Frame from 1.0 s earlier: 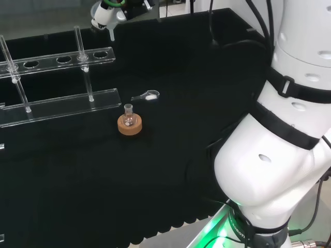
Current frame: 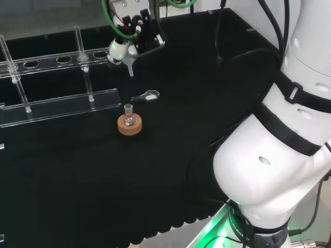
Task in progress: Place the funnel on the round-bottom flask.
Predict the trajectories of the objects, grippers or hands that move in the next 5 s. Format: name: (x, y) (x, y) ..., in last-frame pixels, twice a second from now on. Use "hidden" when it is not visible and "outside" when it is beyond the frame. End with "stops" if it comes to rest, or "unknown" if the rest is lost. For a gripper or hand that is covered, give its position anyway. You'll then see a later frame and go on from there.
translucent plastic funnel: (129, 58) (129, 74) (130, 70) (126, 79) (122, 88) (121, 87) (122, 87) (125, 88) (125, 90) (126, 95) (126, 97)
robot's hand: (121, 55) (122, 71) (123, 66) (118, 81) (113, 85) (114, 84) (113, 84) (117, 85) (117, 86) (118, 91) (120, 94)

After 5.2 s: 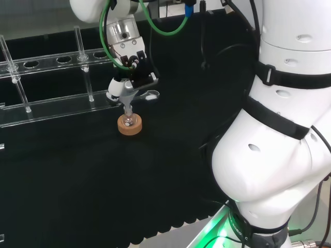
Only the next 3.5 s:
robot's hand: (119, 96) (123, 95) (122, 97) (121, 98) (119, 100) (116, 98) (109, 95) (106, 83)

